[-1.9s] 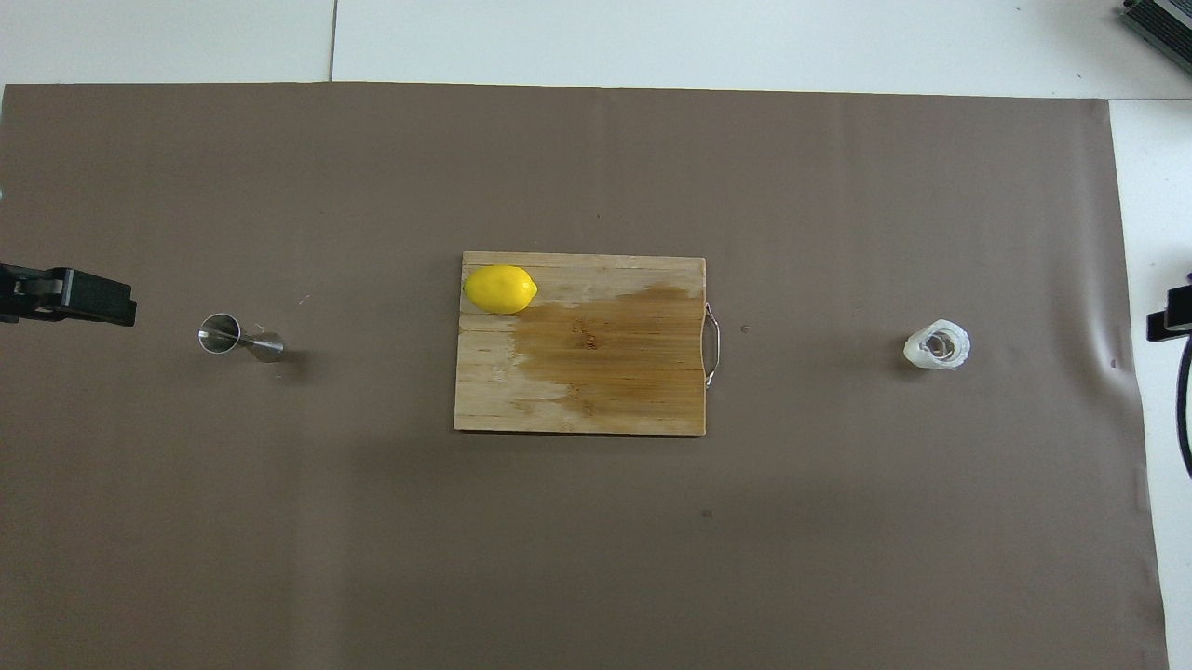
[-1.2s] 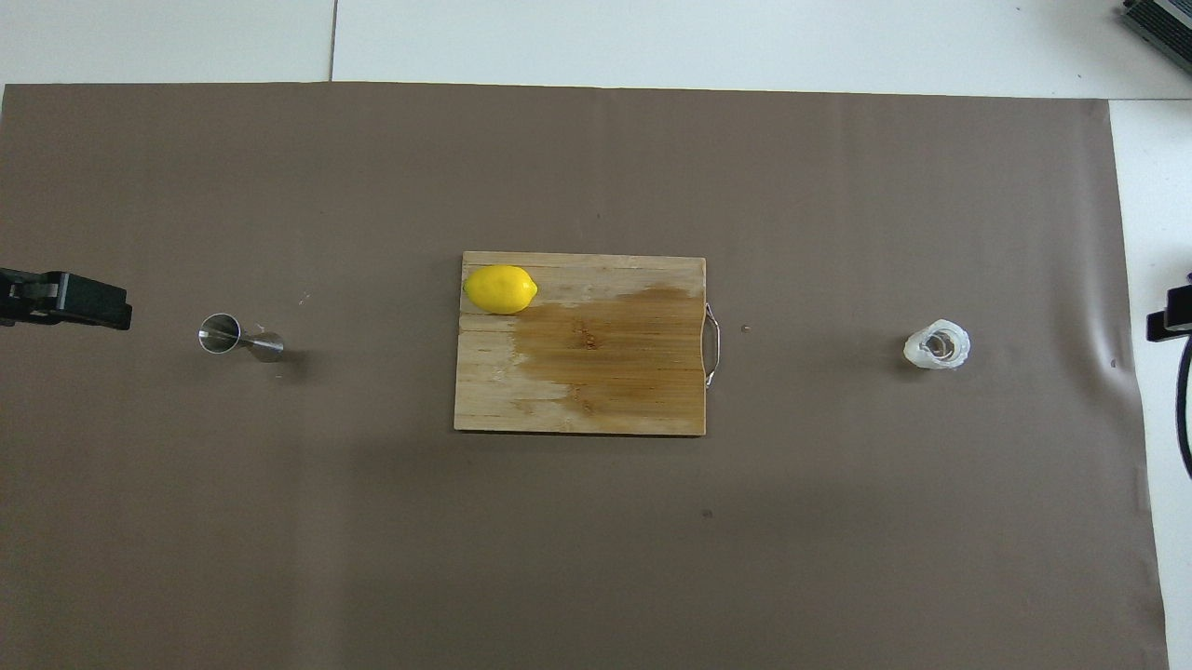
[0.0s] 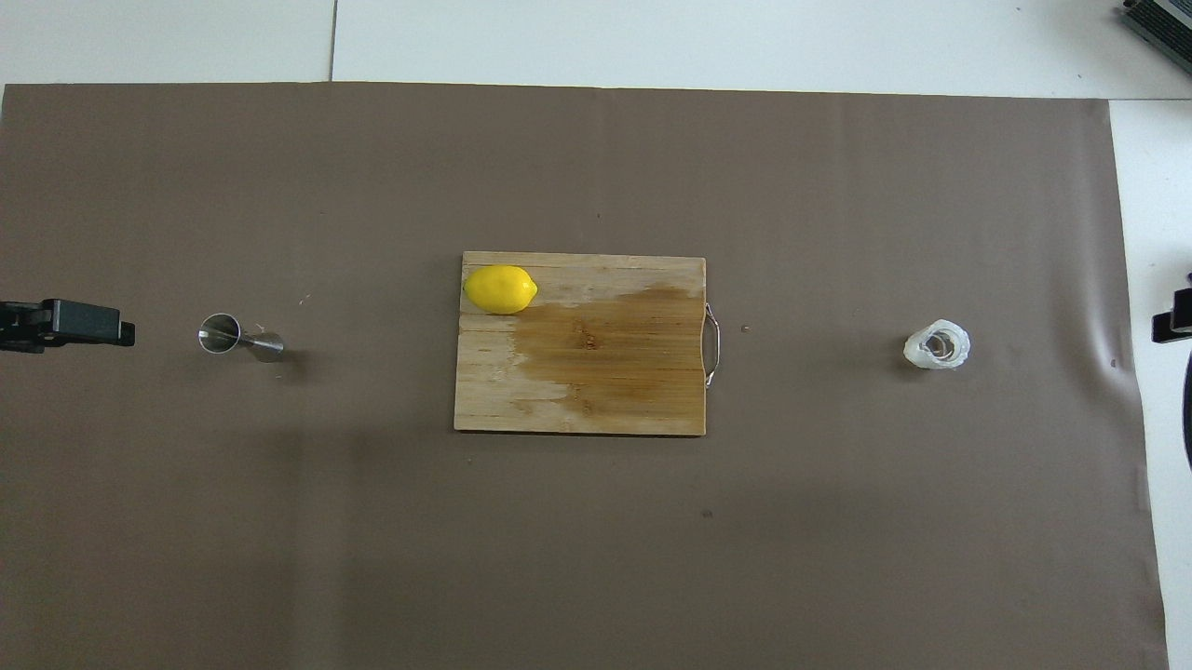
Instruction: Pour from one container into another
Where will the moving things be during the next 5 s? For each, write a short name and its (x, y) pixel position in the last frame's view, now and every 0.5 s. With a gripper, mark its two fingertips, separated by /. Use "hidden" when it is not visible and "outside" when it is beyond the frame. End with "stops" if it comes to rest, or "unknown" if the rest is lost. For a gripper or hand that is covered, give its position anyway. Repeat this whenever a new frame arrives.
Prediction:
robot's left gripper: (121, 337)/(43, 350) (133, 319)/(84, 358) (146, 295)/(126, 361) (156, 300)/(159, 371) (140, 322)/(155, 393) (152, 332)/(175, 400) (164, 342)/(192, 408) (184, 330)/(215, 393) (213, 323)/(244, 384) (228, 316)/(258, 377) (229, 315)/(259, 374)

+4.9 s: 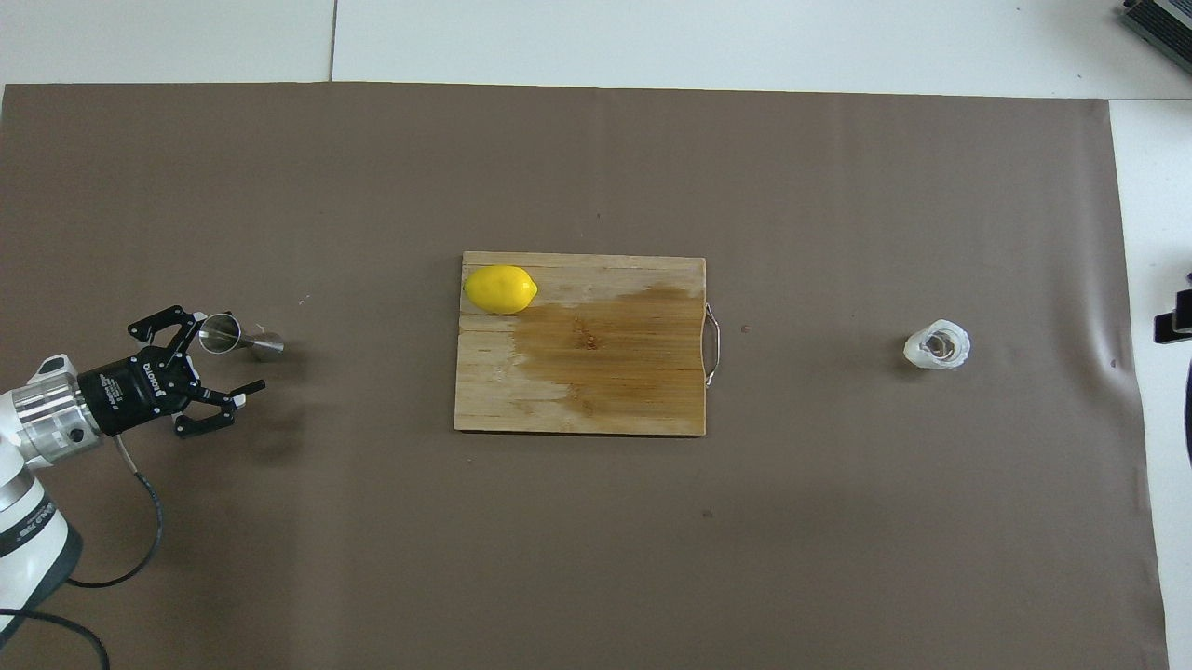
steel jigger: (238, 339) (242, 342) (231, 355) (237, 338) (271, 303) (299, 285) (334, 274) (411, 279) (480, 305) (513, 314) (545, 314)
robot's left gripper: (229, 315)/(259, 374) (241, 319)/(263, 363) (255, 335)/(260, 343) (262, 326)/(265, 332) (297, 287)/(300, 293) (343, 260)/(347, 265) (391, 251)/(396, 256) (446, 258)/(451, 263) (505, 281)/(511, 286) (535, 289)/(540, 295) (578, 280)/(583, 286)

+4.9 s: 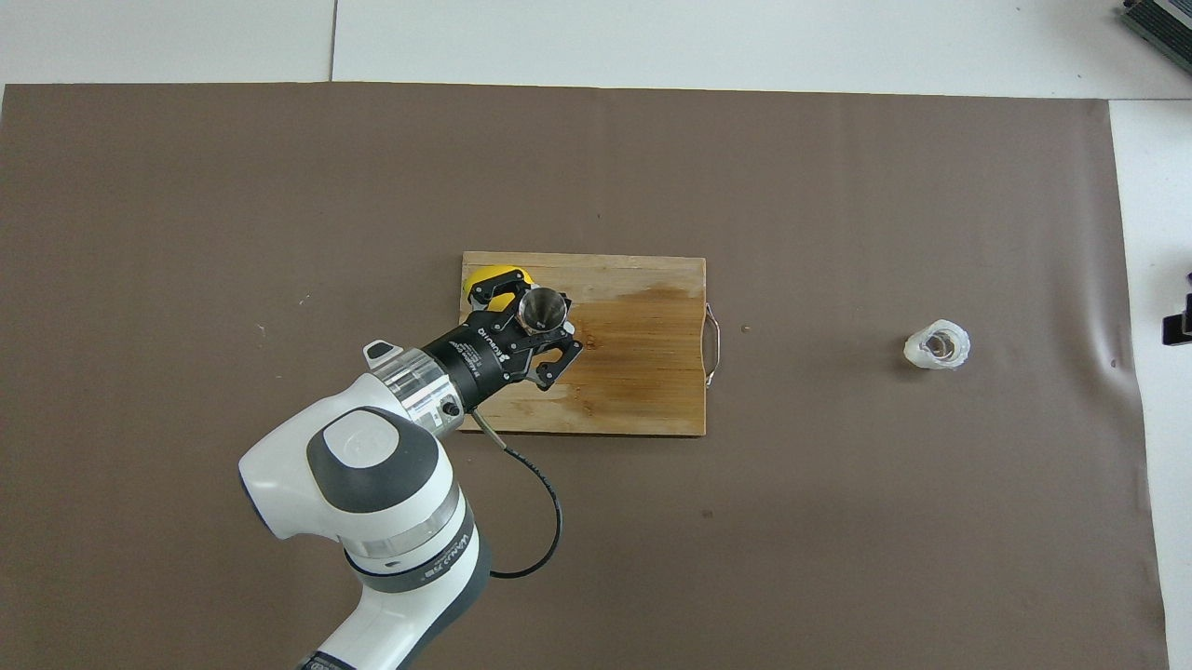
steel jigger: (542, 313) (574, 322) (593, 332) (600, 328) (600, 320) (598, 318) (598, 318) (598, 318) (600, 317) (595, 319) (586, 325)
robot's left gripper: (576, 282)/(581, 288) (596, 294)/(601, 299) (617, 315)/(621, 321) (620, 304)/(624, 310) (616, 303)/(620, 308) (612, 301)/(617, 306) (610, 300)/(615, 306) (607, 296)/(618, 310) (600, 290)/(622, 317) (593, 286)/(620, 318) (580, 273)/(617, 316)

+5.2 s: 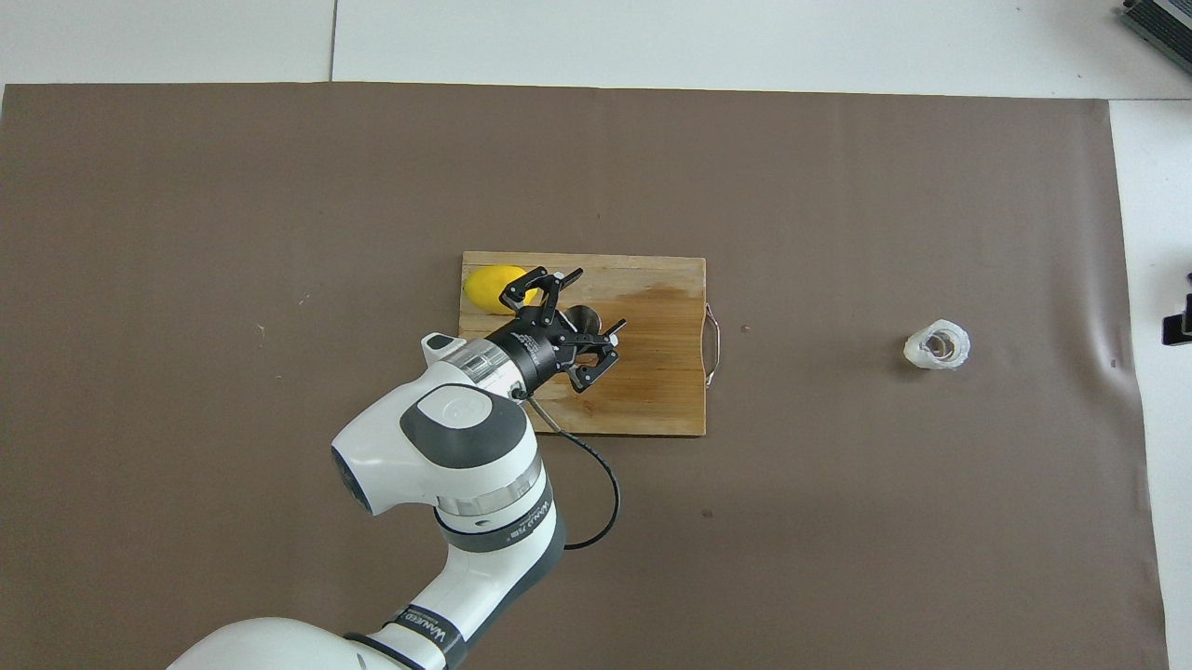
robot's left gripper: (577, 270)/(617, 316) (566, 256)/(611, 304) (539, 213)/(584, 267) (441, 149)/(483, 209) (349, 113)/(383, 176) (295, 123)/(295, 185) (250, 172)/(207, 215) (200, 212)/(135, 233) (147, 250)/(69, 260) (144, 329)/(49, 339) (136, 311)/(37, 322)
robot's right gripper: outside/(1174, 332) outside/(1174, 332) outside/(1174, 332) outside/(1174, 332) outside/(1187, 336) outside/(1149, 349) (1119, 300)/(1084, 359) (1037, 284)/(1020, 351) (988, 304)/(984, 372) (980, 317)/(978, 383) (980, 300)/(974, 365)

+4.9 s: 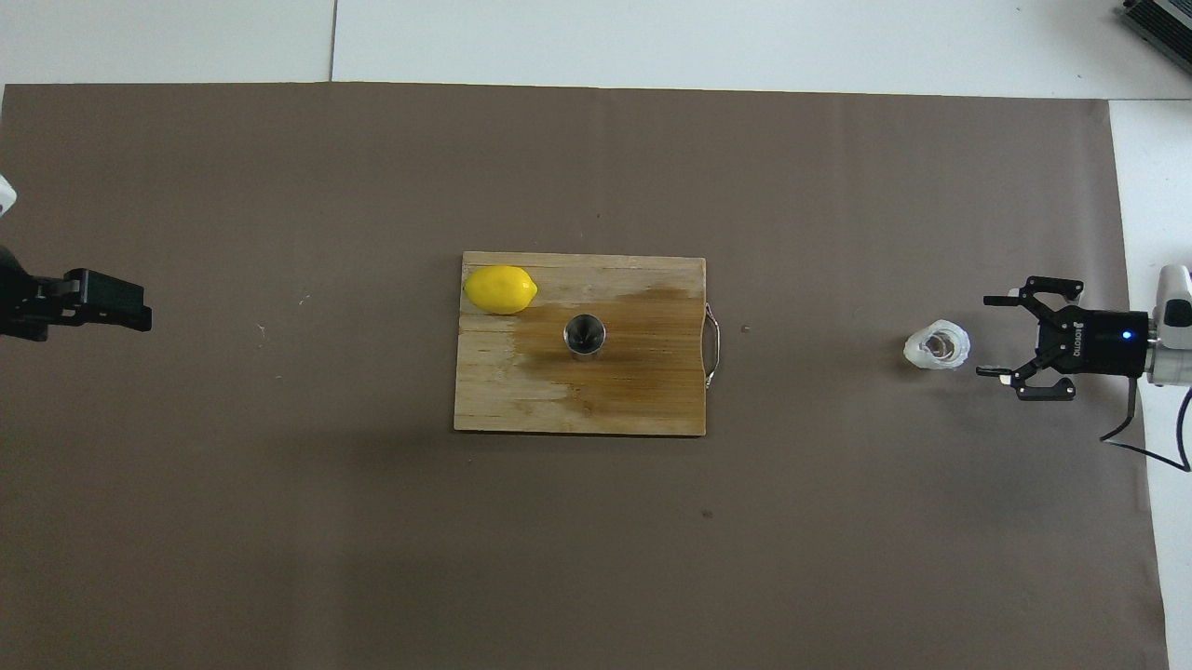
small clear glass: (937, 346) (937, 346) (937, 346) (937, 346) (937, 346) (937, 346) (937, 346) (935, 342) (939, 334) (954, 312) (945, 302)
robot's left gripper: (138, 318)/(40, 329) (137, 270)/(37, 280) stops
robot's right gripper: (981, 302)/(975, 366) (971, 298)/(965, 362) (954, 299)/(949, 362) (940, 305)/(937, 367) (939, 308)/(937, 371) (939, 312)/(937, 372) (936, 315)/(934, 364) (928, 321)/(927, 358) (929, 315)/(927, 347) (950, 291)/(946, 325) (910, 263)/(904, 299)

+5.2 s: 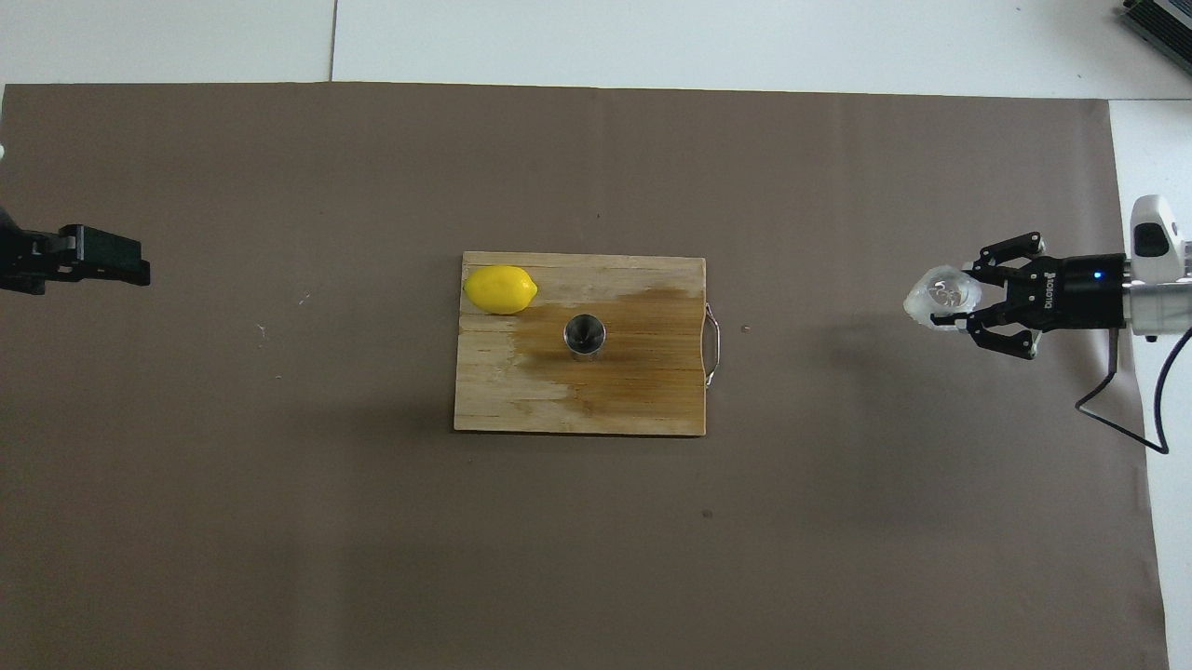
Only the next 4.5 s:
small clear glass: (942, 298) (835, 260) (786, 277) (724, 302) (702, 313) (671, 330) (647, 344) (635, 339) (625, 348) (621, 352)
robot's right gripper: (889, 250)/(883, 286) (833, 242)/(826, 280) (786, 258)/(784, 299) (719, 285)/(719, 326) (679, 311)/(678, 352) (647, 325)/(647, 366) (647, 324)/(646, 365) (637, 322)/(631, 362) (635, 328)/(629, 368) (636, 333)/(630, 373)

